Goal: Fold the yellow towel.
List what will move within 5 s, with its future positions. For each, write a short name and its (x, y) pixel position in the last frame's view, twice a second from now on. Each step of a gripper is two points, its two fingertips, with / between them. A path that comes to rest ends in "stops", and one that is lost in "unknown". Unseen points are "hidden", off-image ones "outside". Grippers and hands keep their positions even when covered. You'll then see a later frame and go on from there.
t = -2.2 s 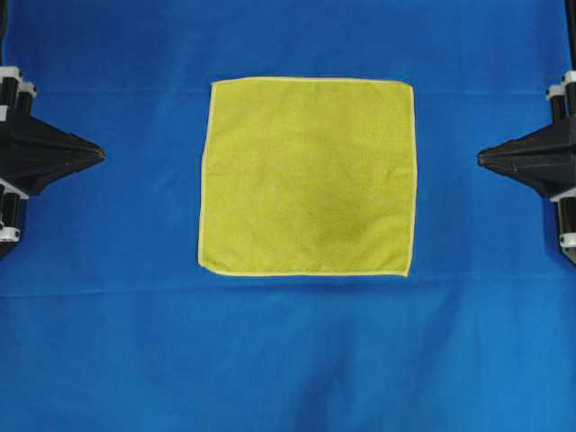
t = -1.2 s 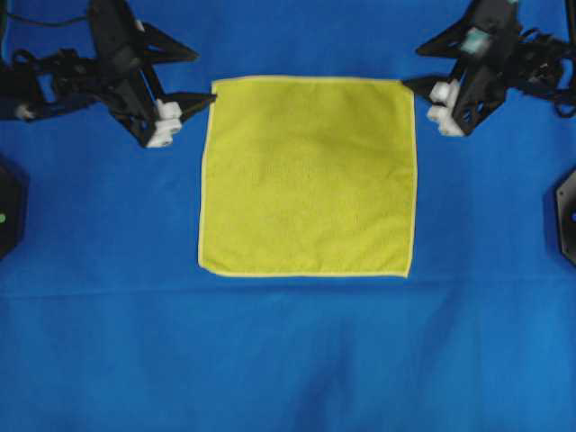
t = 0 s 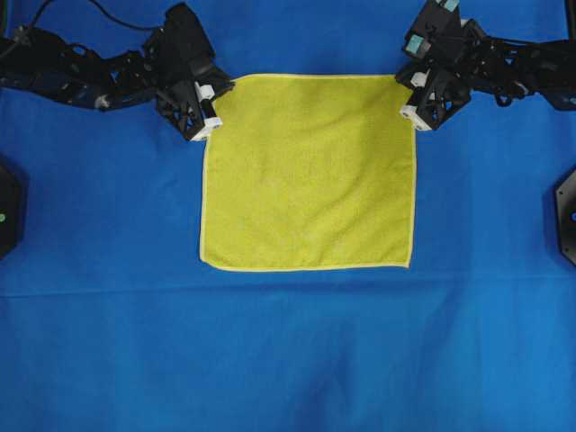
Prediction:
yellow towel: (310, 172) (311, 166) (311, 173) (309, 205) (308, 209) (308, 212) stops
robot's left gripper: (226, 79)/(230, 88) (228, 70)/(230, 76) (222, 104)/(224, 111) (217, 199)/(217, 207) (212, 236)/(211, 243) (211, 240)/(209, 262) (204, 240)/(199, 278) (207, 165)/(211, 201) (211, 156)/(218, 190) (210, 166)/(213, 184) (215, 174)/(216, 181)
robot's right gripper: (398, 84)/(406, 71) (400, 71)/(409, 58) (398, 92)/(406, 77) (400, 179)/(404, 163) (402, 215)/(405, 199) (406, 240)/(409, 224) (407, 266)/(413, 219) (405, 178)/(423, 135) (401, 183)/(420, 143) (402, 181)/(413, 158) (400, 172)/(405, 159)

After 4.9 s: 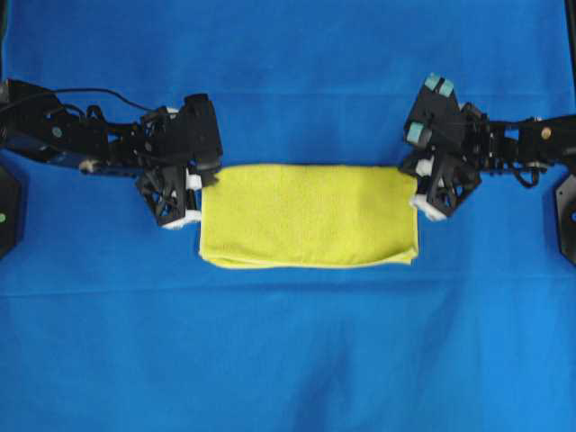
yellow towel: (309, 216) (318, 187) (328, 156) (334, 150) (348, 147) (376, 154) (403, 160) (402, 166) (344, 171) (337, 171) (327, 173)
robot's left gripper: (213, 175)/(215, 182) (223, 159)/(224, 166) (216, 151)/(218, 160) (233, 202)/(232, 211) (306, 251)/(305, 260) (325, 253)/(323, 263) (412, 268)/(411, 278) (403, 272)/(402, 281) (315, 271)/(315, 279) (308, 271)/(308, 280) (287, 240)/(282, 289)
robot's right gripper: (402, 176)/(408, 163) (409, 146)/(416, 132) (425, 129)/(432, 114) (418, 80)/(427, 66) (355, 29)/(364, 15) (342, 21)/(352, 7) (412, 34)/(422, 20) (391, 47)/(400, 33) (312, 52)/(320, 37) (312, 54)/(319, 40) (305, 70)/(328, 24)

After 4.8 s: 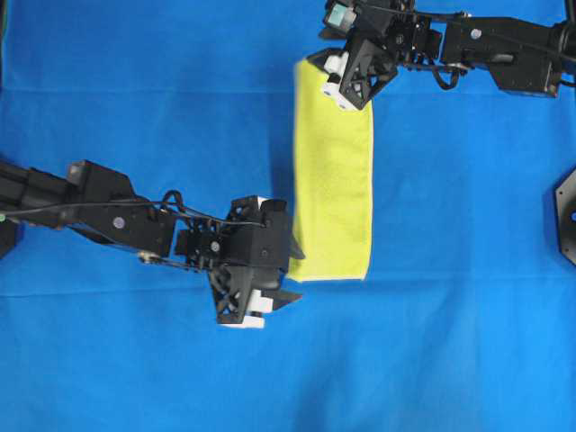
yellow towel: (333, 172) (320, 175) (320, 175) (320, 175) (320, 175) (320, 175) (320, 170) (318, 166) (319, 145) (318, 153) (315, 176)
robot's left gripper: (304, 254)/(300, 298) (248, 227)/(241, 278) (176, 163)/(170, 221) (163, 154)/(159, 211) (221, 87)/(232, 137) (272, 66)/(288, 104) (276, 63)/(292, 95) (284, 77)/(287, 85) (289, 43)/(293, 51) (283, 65)/(286, 74) (274, 159)/(275, 169)
robot's right gripper: (305, 67)/(327, 26) (321, 68)/(345, 20) (385, 107)/(402, 51) (411, 129)/(424, 74) (387, 85)/(412, 40) (357, 97)/(380, 57) (350, 97)/(373, 59) (355, 88)/(363, 74) (364, 57)/(374, 43) (361, 61)/(370, 45) (354, 154)/(358, 136)

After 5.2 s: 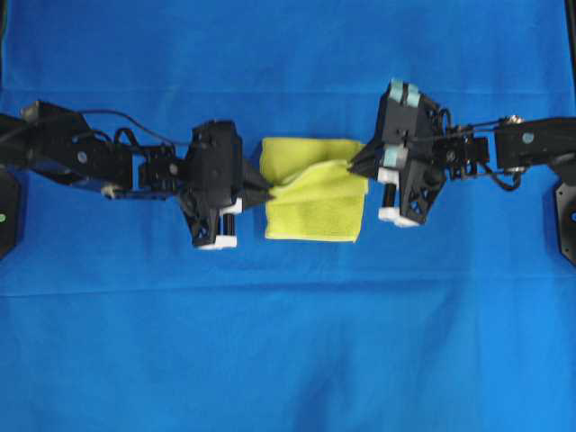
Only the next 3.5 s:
robot's left gripper: (273, 189)/(273, 199) (273, 196)/(273, 206) (273, 197)/(271, 236) (240, 214)/(233, 257) (161, 176)/(155, 223) (98, 171)/(91, 217) (96, 165)/(92, 211) (96, 164)/(92, 211)
robot's right gripper: (352, 179)/(355, 160) (349, 194)/(351, 175) (349, 240)/(350, 193) (373, 252)/(370, 198) (457, 199)/(457, 142) (483, 194)/(484, 142) stops

